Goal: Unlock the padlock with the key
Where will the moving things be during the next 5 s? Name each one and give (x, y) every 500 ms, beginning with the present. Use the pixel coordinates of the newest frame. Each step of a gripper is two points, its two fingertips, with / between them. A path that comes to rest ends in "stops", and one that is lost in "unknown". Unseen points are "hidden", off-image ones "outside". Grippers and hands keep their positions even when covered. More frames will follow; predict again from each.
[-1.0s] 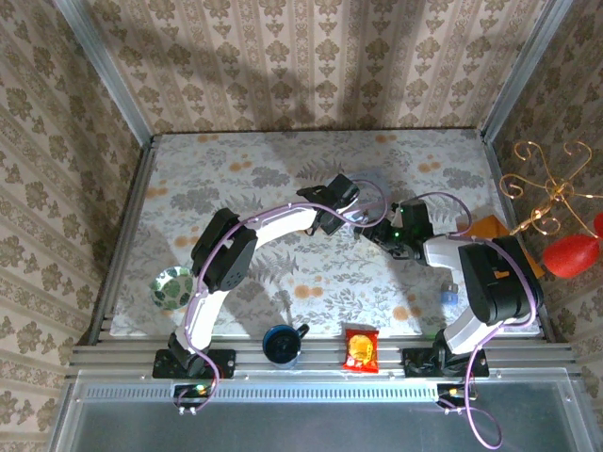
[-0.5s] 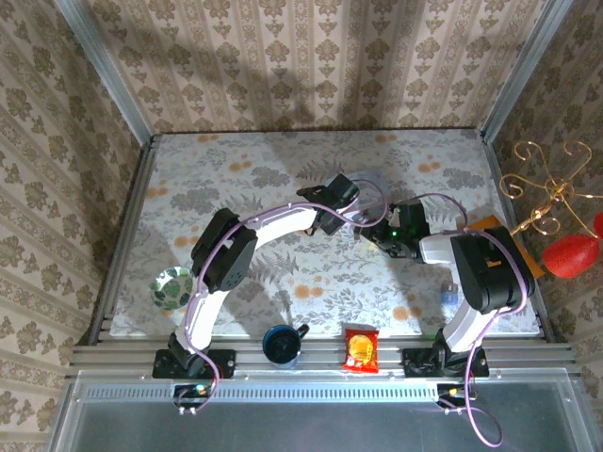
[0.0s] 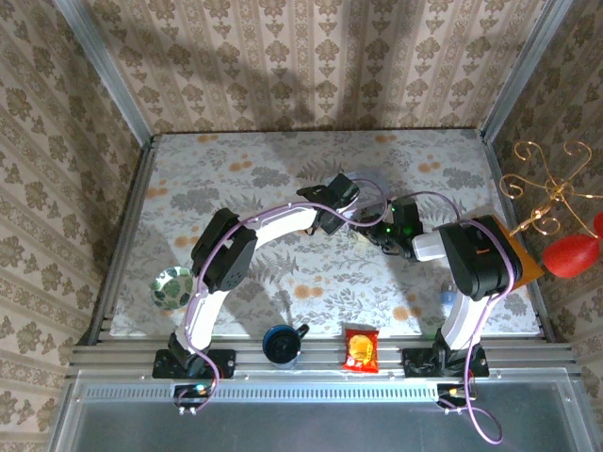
small padlock with key: (357, 228) (362, 228) (367, 228) (372, 225) (379, 224) (383, 224) (391, 225) (375, 249) (346, 268) stops
robot's left gripper: (319, 206)/(332, 220) (318, 206)/(331, 220) (317, 206)/(331, 220) (317, 206)/(331, 220) (317, 206)/(331, 220) (317, 206)/(331, 220) (315, 206)/(331, 221) (298, 201)/(326, 221) (236, 219)/(270, 226) (221, 220)/(255, 220) (197, 211)/(232, 207)
robot's right gripper: (357, 227)/(359, 229) (363, 231)/(363, 231) (367, 229)/(367, 229) (370, 225)/(370, 225) (373, 224)/(374, 224) (379, 224)/(379, 224) (391, 228)/(391, 229) (385, 254)/(385, 254) (345, 271)/(346, 272) (343, 267)/(350, 270) (367, 242)/(394, 250)

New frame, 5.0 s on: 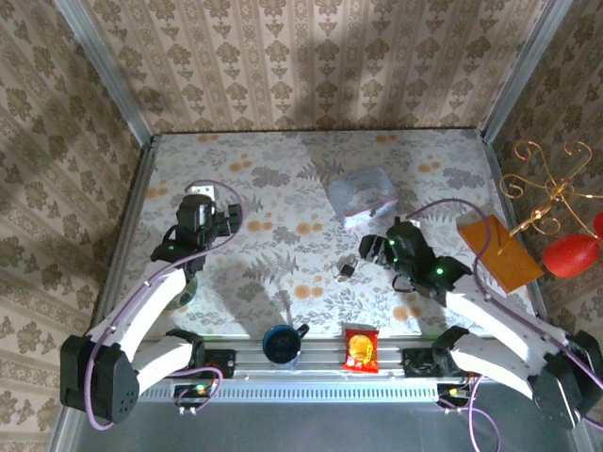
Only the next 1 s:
robot's left gripper: (198, 211)/(233, 207) (172, 214)/(207, 210) (176, 218)/(209, 216)
robot's right gripper: (367, 243)/(393, 251) (396, 226)/(431, 229) (407, 215)/(442, 215)

